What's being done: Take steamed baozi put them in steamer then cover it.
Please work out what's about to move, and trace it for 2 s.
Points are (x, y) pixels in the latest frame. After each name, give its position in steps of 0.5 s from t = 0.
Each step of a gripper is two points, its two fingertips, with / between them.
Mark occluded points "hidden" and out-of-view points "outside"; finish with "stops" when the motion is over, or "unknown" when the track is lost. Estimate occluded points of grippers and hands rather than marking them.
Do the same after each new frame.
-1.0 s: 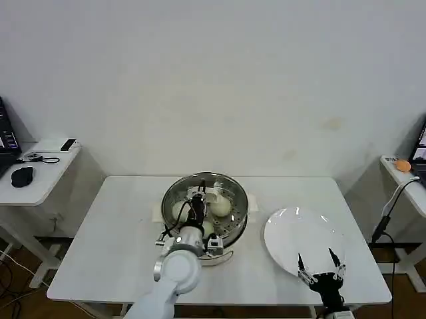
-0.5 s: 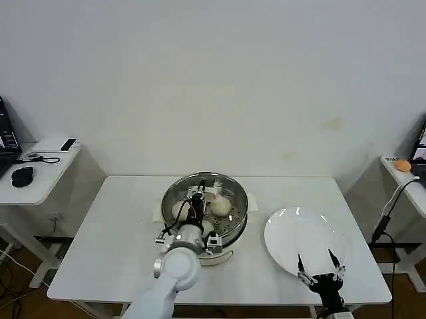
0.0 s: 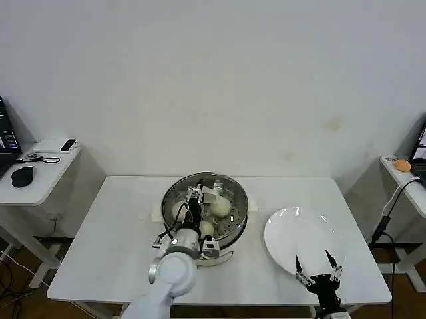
robot's left gripper: (205, 179)/(208, 196) (197, 181)/(202, 199) (150, 196)/(172, 210) (97, 233)/(127, 233) (92, 249)/(121, 246)
robot's right gripper: (298, 253)/(324, 248) (298, 254)/(323, 249) (294, 258)/(319, 254) (284, 258)/(308, 253) (274, 254)/(298, 248)

